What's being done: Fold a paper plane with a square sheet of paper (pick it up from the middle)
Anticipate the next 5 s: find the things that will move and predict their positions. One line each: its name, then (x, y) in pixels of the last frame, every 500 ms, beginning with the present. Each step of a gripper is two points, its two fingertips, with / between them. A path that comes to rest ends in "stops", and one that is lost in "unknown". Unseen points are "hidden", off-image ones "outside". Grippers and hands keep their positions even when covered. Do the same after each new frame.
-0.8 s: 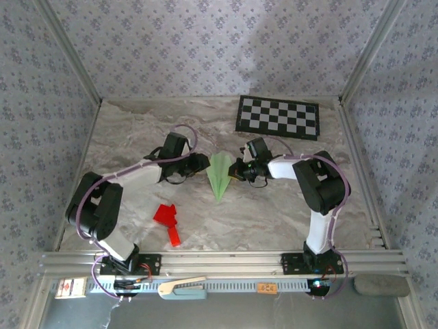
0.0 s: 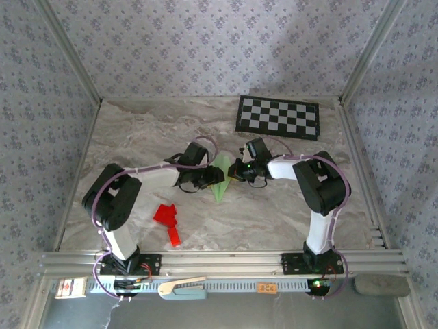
green paper plane: (220, 175) (219, 172) (218, 169) (216, 160) (213, 147) stops
robot's left gripper: (216, 183)/(223, 180) (216, 185)/(224, 183) (217, 183)/(219, 183) (211, 159)/(212, 159) (210, 150)/(212, 150) (209, 153)/(213, 153) (209, 153)/(215, 153) (208, 153)/(216, 153) (208, 152)/(218, 152) (205, 139)/(217, 138) (152, 129)/(178, 124)
robot's right gripper: (228, 175)/(228, 175) (226, 172)/(227, 172) (225, 172)/(227, 173) (243, 157)/(256, 163) (251, 159)/(265, 165) (251, 159)/(265, 165) (251, 159)/(265, 165) (251, 159)/(265, 165) (251, 159)/(265, 165) (253, 161)/(267, 167) (272, 136)/(297, 141)

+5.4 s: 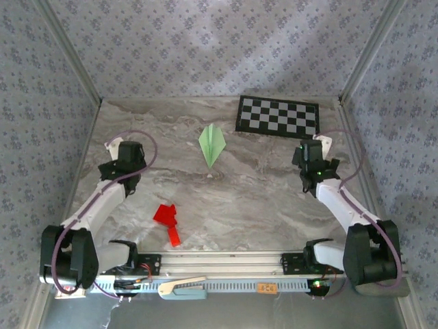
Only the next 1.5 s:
robot's left gripper: (109, 166)/(133, 156) (109, 169)/(133, 161) (117, 161)/(141, 157) (122, 161)/(145, 158)
robot's right gripper: (304, 153)/(329, 160) (308, 162)/(332, 170) (295, 157)/(319, 159) (294, 155)/(318, 157)

